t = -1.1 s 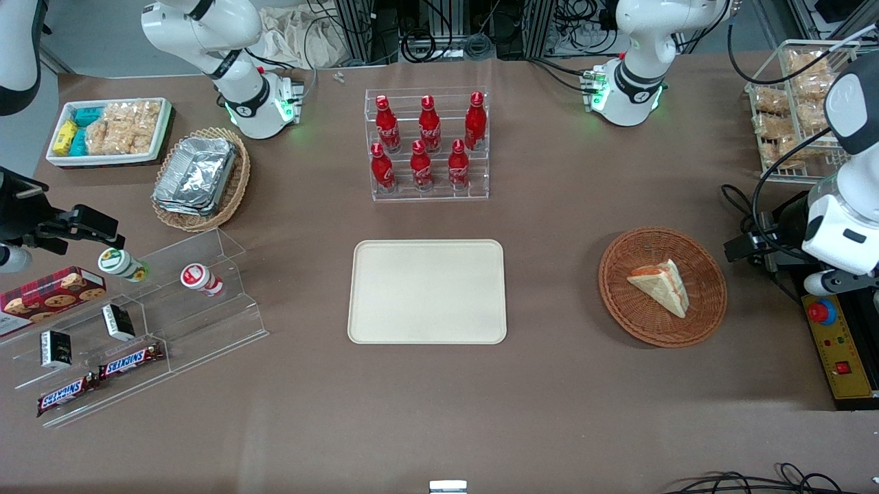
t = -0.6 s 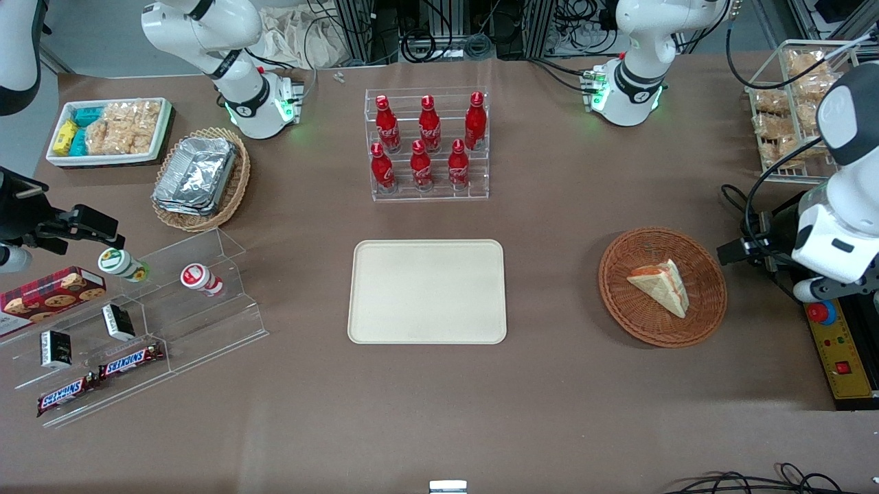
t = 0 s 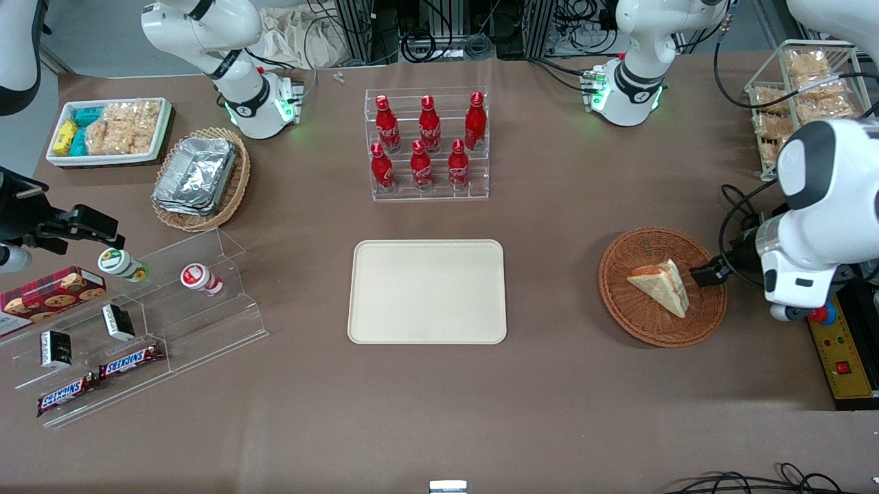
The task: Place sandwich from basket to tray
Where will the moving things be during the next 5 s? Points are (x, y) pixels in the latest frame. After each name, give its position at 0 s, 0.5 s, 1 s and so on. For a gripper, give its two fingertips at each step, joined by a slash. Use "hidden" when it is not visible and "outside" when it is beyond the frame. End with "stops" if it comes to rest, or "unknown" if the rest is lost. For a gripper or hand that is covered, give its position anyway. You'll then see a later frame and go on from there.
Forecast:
triangular sandwich: (662, 285) (662, 285) (662, 285) (662, 285) (662, 285) (663, 287) (670, 291) (697, 295) (721, 298) hidden hidden
gripper: (699, 281)/(733, 254) (676, 291)/(705, 264) (663, 296)/(687, 269) (666, 291)/(689, 263) (658, 294)/(679, 266) (655, 295)/(672, 271) (665, 295)/(672, 285) (700, 290)/(706, 284) (666, 289)/(675, 286) (542, 287)/(551, 286) (492, 297)/(500, 296)

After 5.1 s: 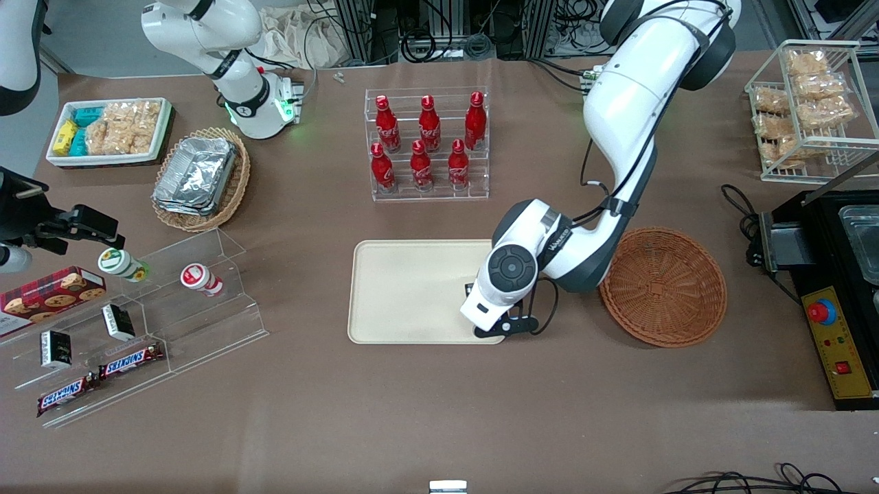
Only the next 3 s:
gripper: (491, 297)/(498, 295) (482, 291)/(488, 290) (471, 290)/(485, 287) (476, 296)/(513, 284) (570, 305)/(612, 285) (655, 297)/(702, 284) (701, 280)/(747, 266)

